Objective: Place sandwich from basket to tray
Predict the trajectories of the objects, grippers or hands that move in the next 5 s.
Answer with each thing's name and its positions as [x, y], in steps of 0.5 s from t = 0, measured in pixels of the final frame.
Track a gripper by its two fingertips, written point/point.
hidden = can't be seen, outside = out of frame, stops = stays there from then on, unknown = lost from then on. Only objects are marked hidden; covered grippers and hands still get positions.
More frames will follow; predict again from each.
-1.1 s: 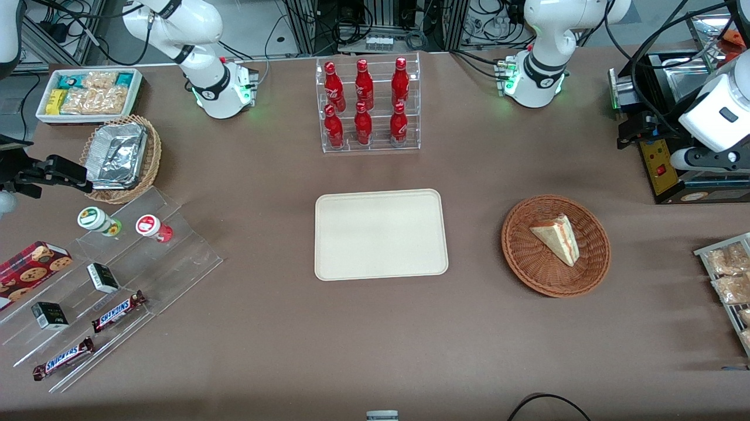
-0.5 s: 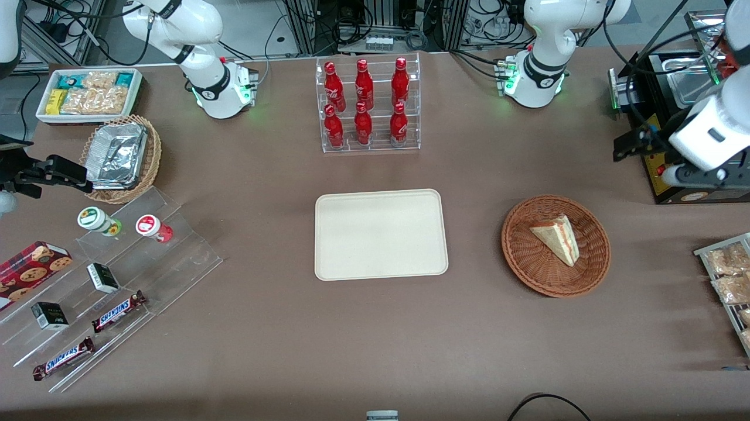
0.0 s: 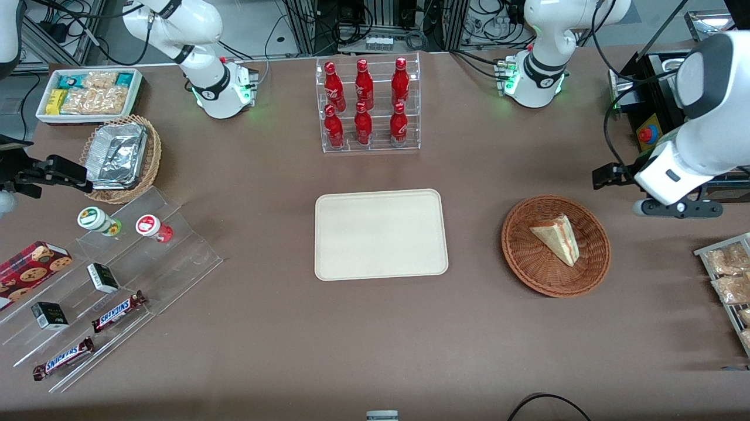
triangular sandwich: [558, 239] [558, 239] [558, 239] [558, 239] [558, 239] [558, 239] [558, 239] [559, 237] [564, 228] [535, 225] [487, 226]
gripper: [597, 186]/[639, 187] [580, 202]/[619, 199] [569, 217]/[600, 204] [562, 226]/[587, 206] [558, 230]/[582, 211] [551, 236]/[574, 217] [547, 239]/[569, 221] [552, 232]/[560, 226] [563, 217]/[567, 214] [537, 209]/[542, 207] [486, 208]/[492, 207]

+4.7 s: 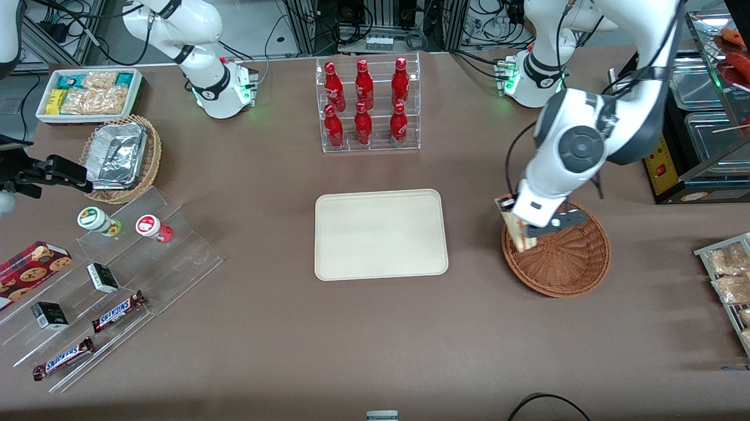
triangular sandwich: [518, 225] [463, 226] [413, 228] [386, 229] [378, 232] stops
gripper: [516, 208]/[521, 207] [463, 208]/[469, 207] [409, 208]/[415, 208] [382, 214]/[387, 214] [375, 218]/[380, 218] [374, 219]/[380, 219] [365, 222]/[387, 220] [357, 217]/[390, 215] [376, 201]/[413, 198] [432, 209]/[471, 203] [499, 201]/[541, 199]

